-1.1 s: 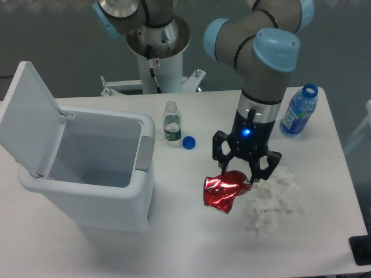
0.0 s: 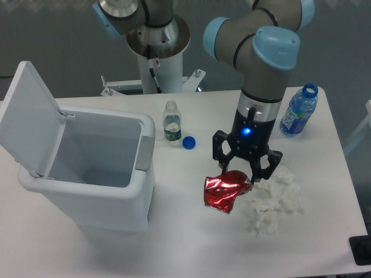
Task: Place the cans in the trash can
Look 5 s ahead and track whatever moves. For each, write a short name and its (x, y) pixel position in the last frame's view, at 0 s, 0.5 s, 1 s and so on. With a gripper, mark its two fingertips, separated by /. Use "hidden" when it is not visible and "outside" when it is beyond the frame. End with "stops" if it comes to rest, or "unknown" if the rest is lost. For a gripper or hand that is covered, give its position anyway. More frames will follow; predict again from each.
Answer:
crushed red can: (225, 191) (215, 180) (185, 162) (133, 139) (116, 139) (99, 139) (90, 142) (88, 145) (90, 153) (101, 169) (113, 186)
gripper: (247, 187)/(226, 178) (251, 179)/(227, 172) (210, 160)/(184, 153) (162, 140)/(138, 131) (133, 137)/(111, 126) (122, 139)/(102, 128) (120, 142)/(100, 130) (117, 146)/(97, 134) (116, 150)/(94, 136) (118, 150)/(92, 134) (137, 141)/(100, 121)

